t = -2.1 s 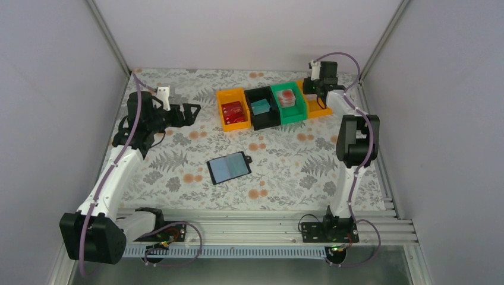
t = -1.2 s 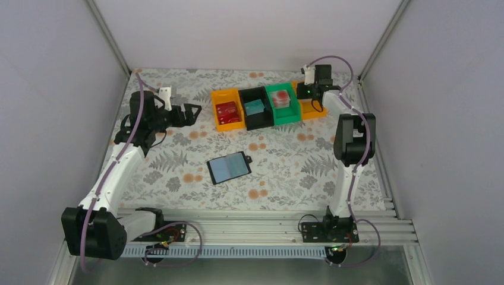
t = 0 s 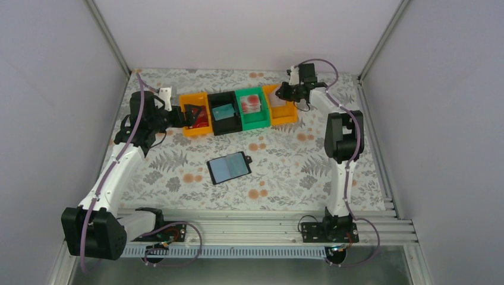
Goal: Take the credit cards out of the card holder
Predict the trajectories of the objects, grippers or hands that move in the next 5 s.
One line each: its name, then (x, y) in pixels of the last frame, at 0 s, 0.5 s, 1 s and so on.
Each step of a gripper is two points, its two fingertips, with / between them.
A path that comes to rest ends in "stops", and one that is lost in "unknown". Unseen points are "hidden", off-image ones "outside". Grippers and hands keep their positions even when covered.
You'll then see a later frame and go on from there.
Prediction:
robot's left gripper: (180, 108)/(201, 108) (180, 108)/(200, 108) (179, 108)/(200, 108) (181, 127)/(202, 128) (198, 168)/(214, 165) (202, 170)/(215, 165) (206, 171)/(214, 166) (206, 171)/(214, 166) (206, 169)/(214, 165) (209, 170)/(214, 167) (202, 168)/(210, 163)
robot's right gripper: (276, 93)/(277, 94) (272, 90)/(275, 92) (274, 83)/(287, 87) (248, 101)/(264, 98) (227, 170)/(241, 164) (225, 167)/(240, 162) (218, 172)/(230, 169) (230, 157)/(242, 156) (228, 167)/(236, 165) (221, 167)/(225, 167) (217, 174)/(222, 172)

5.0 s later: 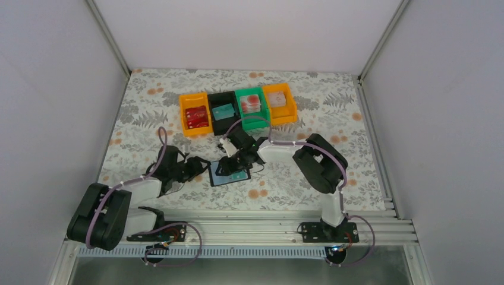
black card holder with clear sleeves: (230, 171) (230, 171) (230, 171) (228, 172) (223, 173) (219, 173) (220, 173) (221, 172) (222, 165) (224, 148) (218, 110)
teal credit card: (239, 169) (239, 169) (238, 169) (236, 170) (232, 172) (227, 171) (226, 171) (226, 170) (229, 163) (232, 146) (225, 110)
robot's left gripper: (202, 168)/(210, 163) (199, 165)/(211, 158) (213, 155)/(223, 154) (204, 165)/(220, 162) (196, 154)/(213, 151) (202, 167)/(217, 161) (211, 167)/(212, 167) (210, 166)/(212, 165) (210, 165)/(212, 164) (190, 140)/(202, 138) (210, 108)/(215, 116)
robot's right gripper: (216, 174)/(222, 172) (208, 166)/(218, 162) (235, 149)/(255, 147) (239, 166)/(249, 163) (244, 167)/(245, 167) (236, 163)/(237, 163) (233, 164)/(235, 164) (227, 168)/(236, 167) (228, 165)/(229, 165) (235, 142)/(236, 142) (228, 106)/(229, 105)

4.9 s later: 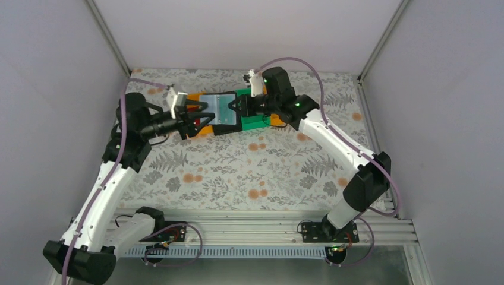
black card holder with clear sleeves: (218, 109) (214, 114) (213, 114) (215, 115) (224, 121) (235, 138) (228, 170) stops
teal credit card: (226, 109) (221, 114) (220, 114) (220, 116) (216, 118) (208, 114) (210, 113) (214, 123) (219, 135) (226, 124) (235, 106)
robot's left gripper: (206, 104)/(213, 114) (209, 112)/(214, 117) (211, 113)/(214, 116) (214, 118)/(214, 118) (212, 120)/(212, 121) (201, 114)/(201, 114) (203, 111)/(203, 111) (207, 120)/(207, 121) (212, 133)/(212, 134) (211, 127)/(212, 132) (163, 118)/(186, 120)
robot's right gripper: (230, 106)/(231, 106) (223, 111)/(224, 110) (221, 113)/(222, 112) (222, 116)/(223, 113) (233, 121)/(233, 119) (245, 133)/(245, 132) (237, 167)/(240, 166) (239, 120)/(251, 112) (223, 131)/(224, 121) (223, 129)/(223, 129) (243, 99)/(244, 100)

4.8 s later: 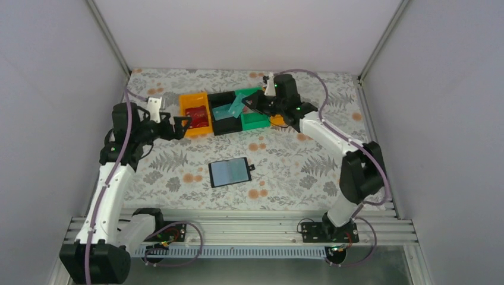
teal credit card: (237, 106) (231, 108) (225, 111) stops
robot's left gripper: (170, 114)/(191, 118) (156, 129)/(179, 128) (153, 127)/(176, 125) (153, 130)/(176, 127) (153, 130)/(176, 127) (178, 151)/(194, 146) (195, 174)/(211, 168) (204, 175)/(214, 170) (206, 176)/(210, 174) (200, 174)/(206, 171) (200, 171)/(214, 163)
robot's right gripper: (242, 101)/(243, 101) (232, 97)/(232, 97) (228, 104)/(228, 105) (221, 98)/(225, 106) (218, 86)/(227, 99) (231, 143)/(243, 144) (231, 169)/(244, 168) (223, 173)/(234, 172) (213, 171)/(222, 171) (211, 167)/(224, 165) (233, 171)/(248, 169)

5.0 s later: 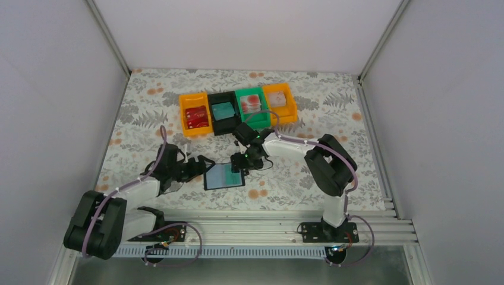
black card holder with clear sleeves: (224, 176) (221, 180) (222, 171) (225, 141) (225, 133) (228, 121) (223, 127) (220, 129) (220, 127) (222, 126) (224, 126)
teal credit card: (232, 175) (229, 180) (229, 172) (235, 143) (236, 136) (238, 128) (232, 132) stops
robot's left gripper: (201, 170)/(215, 163) (209, 173)/(214, 170) (215, 160)/(216, 160) (219, 126)/(219, 128) (215, 115)/(215, 118) (190, 90)/(204, 98) (215, 112)/(218, 118) (220, 126)/(222, 134) (222, 128)/(223, 137) (224, 136)/(224, 137) (223, 133)/(223, 134)
robot's right gripper: (232, 172)/(247, 169) (225, 174)/(238, 174) (235, 168)/(251, 167) (246, 138)/(255, 126) (244, 137)/(244, 125) (244, 125)/(245, 124) (239, 127)/(240, 126) (230, 135)/(230, 134) (236, 134)/(236, 133) (235, 135)/(236, 133) (235, 140)/(235, 139)

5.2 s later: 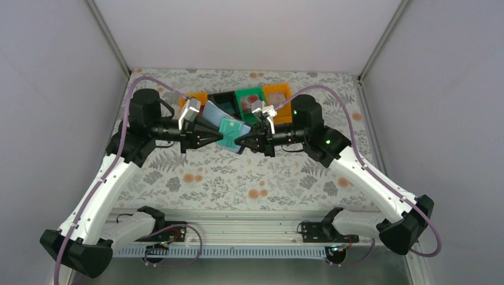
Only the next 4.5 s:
black card holder with clear sleeves: (225, 127) (227, 127) (233, 144) (241, 166) (224, 175) (218, 176) stops
teal credit card: (229, 134) (230, 134) (224, 126) (217, 115) (216, 115) (216, 117) (216, 111) (219, 107) (223, 128) (223, 154)
robot's left gripper: (222, 132)/(222, 136) (223, 132)/(223, 133) (219, 128)/(219, 128) (210, 115)/(210, 116) (208, 116)/(209, 117) (209, 118)/(209, 119) (208, 107)/(209, 108) (211, 106)/(212, 107) (213, 112)/(216, 126) (216, 142)/(214, 152)
robot's right gripper: (236, 141)/(236, 139) (237, 142)/(237, 141) (247, 141)/(247, 140) (242, 170)/(242, 169) (226, 174)/(227, 174) (242, 151)/(255, 145) (234, 121)/(241, 107) (216, 103)/(218, 98) (223, 127)/(223, 127) (217, 152)/(217, 151)

